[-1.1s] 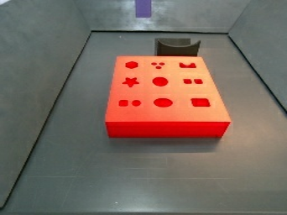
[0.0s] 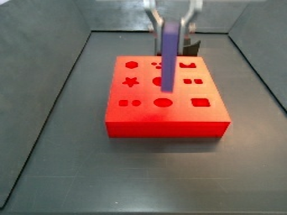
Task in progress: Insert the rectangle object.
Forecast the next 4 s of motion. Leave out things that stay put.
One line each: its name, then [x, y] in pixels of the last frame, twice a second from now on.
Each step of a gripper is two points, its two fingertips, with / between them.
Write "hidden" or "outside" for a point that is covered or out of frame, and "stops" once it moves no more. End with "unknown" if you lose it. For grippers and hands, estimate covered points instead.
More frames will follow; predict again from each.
purple rectangular block: [169, 57] [186, 67] [196, 66] [199, 64] [202, 66] [208, 70] [208, 75] [205, 81] [204, 88]
gripper: [181, 49]/[157, 48] [199, 67]/[177, 63] [210, 60]/[191, 55] [208, 62]/[194, 53] [205, 63]/[197, 53] [214, 68]/[207, 57] [214, 72]/[210, 61] [209, 81]/[204, 69] [208, 88]/[203, 76]

